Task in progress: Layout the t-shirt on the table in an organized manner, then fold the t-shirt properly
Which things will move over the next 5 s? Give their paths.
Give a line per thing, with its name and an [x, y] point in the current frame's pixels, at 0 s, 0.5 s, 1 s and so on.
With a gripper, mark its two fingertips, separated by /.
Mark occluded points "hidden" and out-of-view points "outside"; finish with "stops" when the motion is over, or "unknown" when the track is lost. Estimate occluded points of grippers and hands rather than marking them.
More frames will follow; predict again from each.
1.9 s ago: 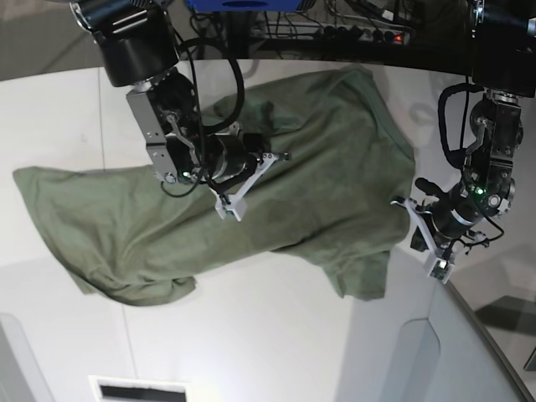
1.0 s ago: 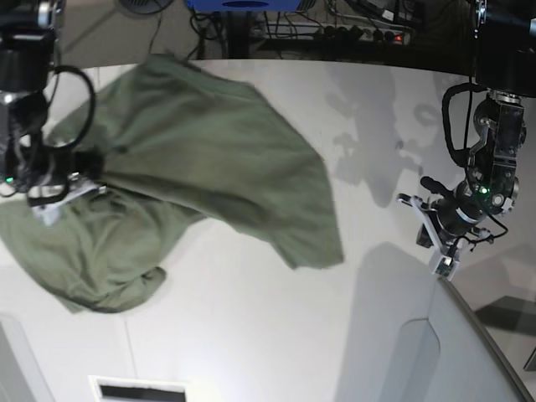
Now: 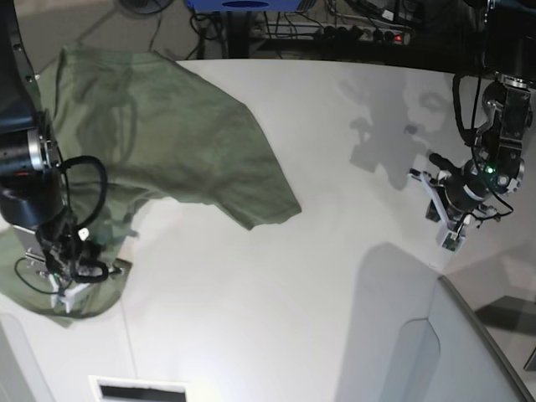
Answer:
green t-shirt: [124, 172] [124, 172] [124, 172] [133, 174] [177, 179] [230, 175] [239, 174] [239, 176] [241, 182] [240, 191] [224, 194]
robot's left gripper: [432, 216]/[431, 216] [431, 214]/[431, 214] [435, 209]/[435, 209] [425, 211]/[425, 211] [425, 220]/[424, 220] [411, 240]/[411, 240] [326, 229]/[326, 229] [352, 231]/[352, 231] [392, 225]/[392, 225] [420, 225]/[420, 225] [414, 254]/[414, 254]
robot's right gripper: [93, 265]/[89, 264] [160, 260]/[156, 259] [111, 286]/[107, 285] [91, 248]/[88, 246] [213, 250]/[209, 250] [252, 257]/[248, 258] [189, 194]/[185, 193] [131, 134]/[127, 131] [119, 190]/[116, 189] [108, 239]/[104, 238] [97, 265]/[93, 265]

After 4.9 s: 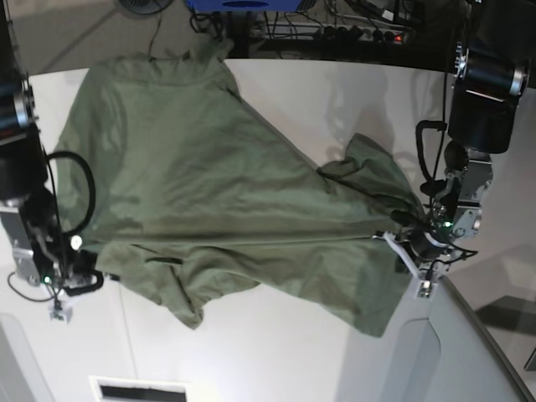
green t-shirt: [224, 194] [224, 194] [219, 199] [203, 212] [187, 223] stops
robot's left gripper: [403, 266]/[403, 266] [431, 216]/[431, 215] [417, 208]/[417, 208] [407, 249]/[407, 249] [431, 255]/[431, 255] [428, 173]/[427, 173] [397, 127]/[396, 127] [396, 123]/[396, 123] stops
robot's right gripper: [90, 273]/[86, 272] [130, 204]/[126, 202] [130, 149]/[127, 147] [67, 207]/[64, 205] [82, 262]/[78, 260] [142, 174]/[119, 167] [164, 117]/[130, 123] [156, 147]/[125, 154] [154, 138]/[131, 143] [157, 126]/[151, 127] [155, 122]/[154, 122]

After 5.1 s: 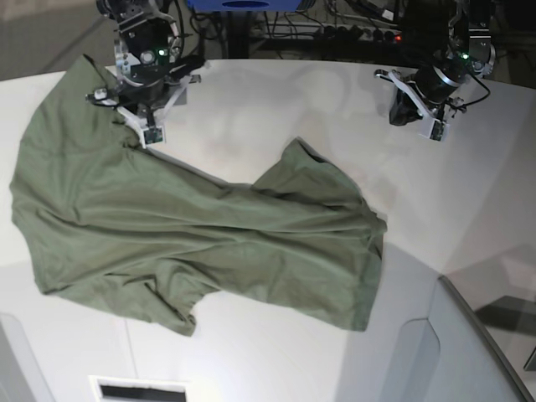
green t-shirt: [184, 223] [184, 223] [185, 219] [188, 213] [190, 209] [190, 209] [190, 209] [190, 210] [189, 210] [194, 206] [203, 200]
robot's left gripper: [394, 122]/[394, 122] [394, 122]/[394, 122] [394, 123]/[394, 123] [394, 123]/[394, 123] [392, 130]/[392, 130] [347, 141]/[331, 133] [325, 144]/[284, 125] [312, 144]/[299, 139] [326, 153]/[325, 152] [390, 199]/[389, 198] [418, 169]/[417, 168]
robot's right gripper: [158, 115]/[153, 116] [160, 142]/[130, 147] [144, 140]/[119, 144] [137, 132]/[135, 132] [141, 119]/[138, 119] [138, 122]/[136, 122] [138, 121]/[136, 122] [138, 115]/[136, 116] [138, 116]/[135, 117] [145, 143]/[142, 143] [154, 114]/[151, 115]

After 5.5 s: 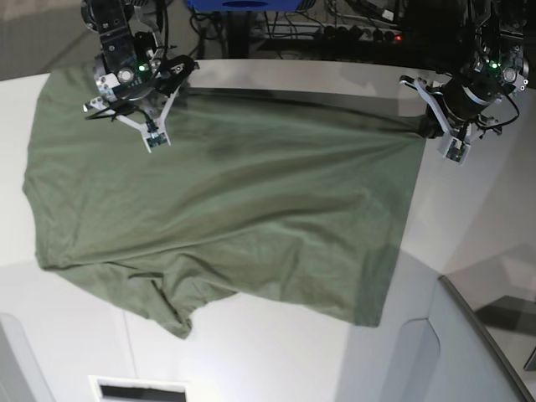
green t-shirt: [213, 194] [224, 188] [234, 183] [233, 181] [230, 185] [230, 185] [230, 185] [202, 190] [194, 191] [197, 191] [210, 190]
robot's left gripper: [428, 134]/[427, 133] [471, 130]/[443, 120] [430, 189]/[430, 189] [387, 213]/[387, 213] [388, 235]/[388, 235] [380, 242]/[380, 242] [378, 262]/[378, 262] [379, 256]/[379, 256] [361, 243]/[361, 243] [342, 230]/[342, 230] [375, 233]/[375, 233]
robot's right gripper: [166, 99]/[147, 105] [168, 125]/[139, 134] [109, 139]/[99, 140] [85, 138]/[84, 138] [72, 145]/[71, 145] [78, 193]/[77, 194] [94, 234]/[93, 234] [49, 239]/[45, 239] [49, 262]/[45, 262] [53, 198]/[48, 198] [64, 184]/[59, 184]

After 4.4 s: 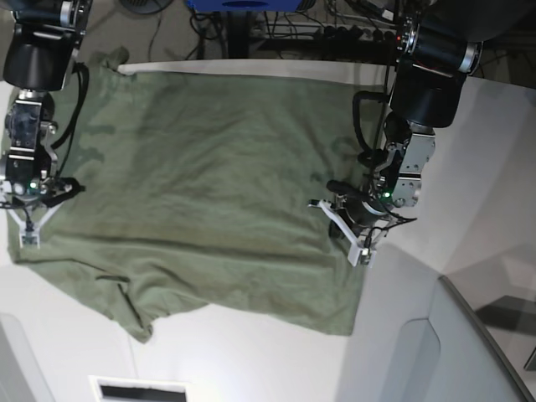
green t-shirt: [194, 191] [207, 190] [214, 189] [222, 191] stops
robot's left gripper: [338, 231]/[338, 231] [378, 226]/[378, 226] [352, 212]/[352, 212] [372, 215]/[372, 215] [381, 224]/[381, 224] [413, 229]/[413, 229] [444, 158]/[424, 155] [438, 138]/[419, 135] [438, 136]/[419, 133] [437, 127]/[418, 124] [443, 97]/[422, 96]
robot's right gripper: [49, 205]/[45, 205] [64, 184]/[59, 184] [55, 191]/[51, 190] [72, 188]/[67, 188] [85, 193]/[81, 193] [58, 186]/[30, 184] [65, 125]/[28, 119] [73, 101]/[46, 96] [81, 95]/[55, 89] [70, 90]/[67, 90] [70, 90]/[68, 90]

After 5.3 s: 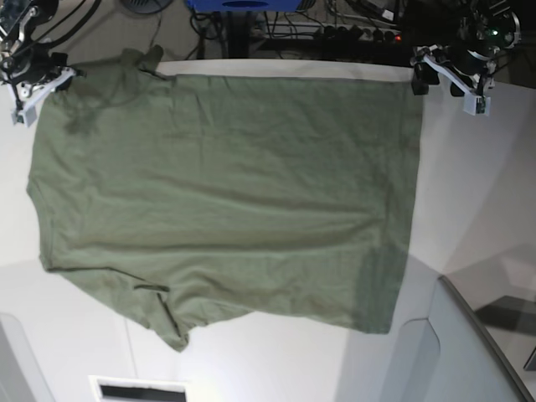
green t-shirt: [223, 192] [223, 192] [222, 192] [221, 192] [219, 196] [219, 195] [219, 195] [219, 197] [217, 204] [218, 215] [219, 224]
robot's left gripper: [451, 93]/[418, 92] [432, 99]/[400, 100] [399, 97]/[398, 97] [416, 132]/[415, 132] [410, 148]/[409, 148] [409, 141]/[408, 141] [409, 140]/[408, 140] [409, 137]/[408, 137] [413, 159]/[412, 158] [406, 168]/[405, 168] [399, 185]/[398, 185]
robot's right gripper: [71, 90]/[68, 90] [71, 91]/[68, 90] [71, 91]/[68, 90] [49, 119]/[47, 119] [32, 128]/[29, 127] [72, 98]/[47, 94] [82, 93]/[58, 89] [64, 92]/[63, 92] [50, 129]/[49, 129] [44, 184]/[43, 184] [57, 192]/[56, 191]

